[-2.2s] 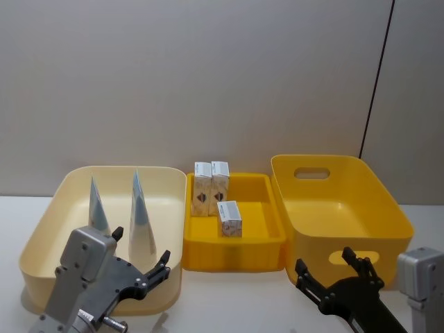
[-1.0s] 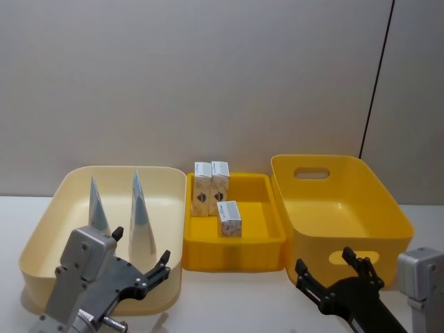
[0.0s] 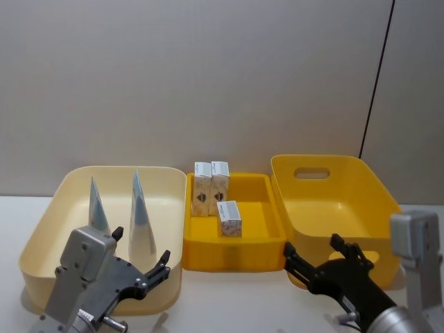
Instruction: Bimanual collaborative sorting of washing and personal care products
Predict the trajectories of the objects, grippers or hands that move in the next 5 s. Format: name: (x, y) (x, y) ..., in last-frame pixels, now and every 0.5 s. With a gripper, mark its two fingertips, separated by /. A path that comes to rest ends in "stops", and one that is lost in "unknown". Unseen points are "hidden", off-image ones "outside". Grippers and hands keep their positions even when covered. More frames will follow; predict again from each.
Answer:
right gripper: (288, 246)/(335, 237) (270, 232)/(316, 223) (251, 218)/(296, 208) (233, 204)/(277, 194) (222, 209)/(266, 199) (212, 214)/(256, 203) (208, 216)/(251, 206) (203, 217)/(247, 208) (203, 217)/(242, 209) (207, 216)/(235, 210) (209, 215)/(231, 210)

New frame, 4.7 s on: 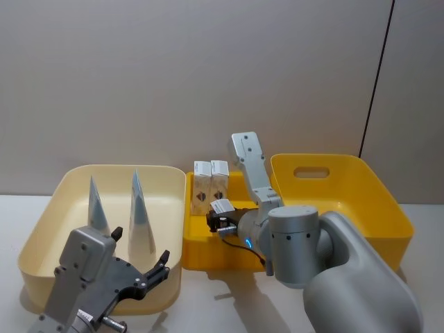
small white carton with orange-red pattern: (224, 227) (223, 226) (239, 188) (254, 149) (277, 137) (306, 141) (293, 166) (335, 219) stops
left gripper: (119, 229)/(166, 253) (119, 229)/(166, 253) (119, 229)/(166, 253) (119, 229)/(166, 253) (120, 229)/(167, 253) (120, 229)/(167, 253) (120, 228)/(167, 253) (120, 226)/(167, 250) (120, 226)/(167, 250) (101, 221)/(149, 244) (82, 216)/(131, 239)
right gripper: (210, 215)/(231, 210) (209, 214)/(230, 210) (225, 174)/(247, 170) (241, 134)/(263, 131) (264, 121)/(287, 119) (293, 127)/(316, 124) (281, 149)/(303, 146) (264, 160)/(306, 152) (261, 162)/(305, 154) stops

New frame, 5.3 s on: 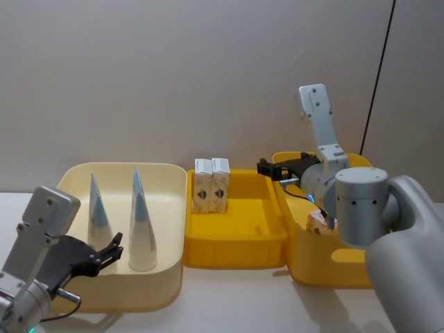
left gripper: (70, 213)/(120, 235) (74, 214)/(121, 237) (77, 216)/(121, 238) (80, 217)/(122, 239) (82, 214)/(123, 236) (83, 210)/(123, 232) (85, 208)/(124, 230) (91, 212)/(122, 228) (98, 217)/(117, 225) (101, 217)/(116, 223) (101, 215)/(115, 220)

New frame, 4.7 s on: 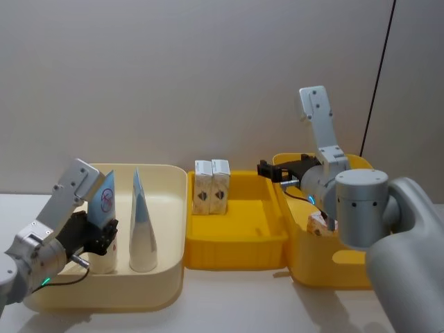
blue and white tube with red logo: (102, 224) (102, 222) (103, 221) (102, 207) (98, 168) (95, 109) (108, 70) (120, 81) (132, 92) (142, 99) (149, 99)
left gripper: (101, 217)/(115, 222) (101, 214)/(115, 219) (102, 213)/(116, 218) (102, 200)/(116, 205) (99, 160)/(113, 165) (97, 104)/(111, 108) (112, 67)/(127, 70) (122, 77)/(137, 81) (133, 87)/(147, 91) (142, 94)/(155, 98) (149, 94)/(162, 99)
right gripper: (261, 166)/(305, 157) (260, 164)/(304, 155) (260, 164)/(304, 155) (260, 164)/(304, 155) (260, 164)/(304, 155) (260, 166)/(304, 157) (255, 163)/(298, 152) (242, 156)/(282, 139) (228, 149)/(266, 127) (216, 144)/(251, 119) (205, 144)/(239, 119)

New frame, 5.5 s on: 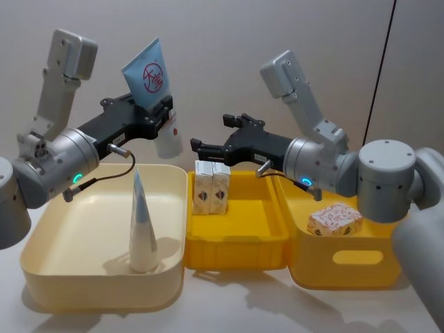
blue and white tube with red logo: (157, 100) (159, 105) (161, 109) (163, 114) (164, 114) (166, 115) (165, 115) stops
left gripper: (156, 95)/(169, 100) (158, 99)/(172, 104) (161, 103)/(174, 108) (163, 108)/(176, 112) (164, 108)/(177, 113) (165, 108)/(178, 113) (164, 108)/(177, 112) stops
right gripper: (194, 144)/(226, 119) (187, 149)/(218, 124) (181, 155)/(210, 129) (175, 160)/(201, 134) (170, 160)/(197, 132) (165, 160)/(193, 130) (159, 160)/(188, 130) (152, 160)/(184, 131) (148, 158)/(179, 133) (148, 154)/(170, 137) (148, 154)/(170, 137)

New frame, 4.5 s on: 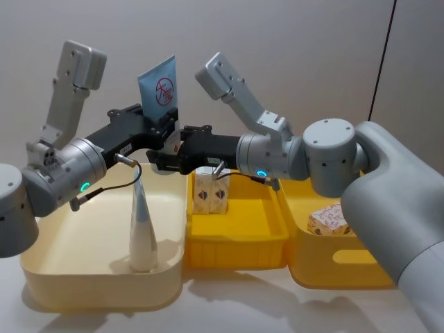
blue and white tube with red logo: (162, 116) (162, 116) (162, 116) (161, 116) (174, 109) (196, 98) (239, 83) (279, 83) (310, 111) (321, 145) (331, 178)
left gripper: (162, 106)/(175, 111) (162, 106)/(175, 111) (161, 106)/(176, 111) (155, 104)/(179, 112) (149, 102)/(184, 115) (144, 100)/(187, 117) stops
right gripper: (148, 154)/(170, 137) (148, 154)/(170, 137) (148, 154)/(170, 137) (148, 154)/(170, 137) (161, 147)/(182, 131) (181, 136)/(202, 121) (224, 117)/(246, 106) (264, 116)/(287, 108) (295, 139)/(320, 133) (298, 155)/(332, 146) (300, 171)/(344, 160)

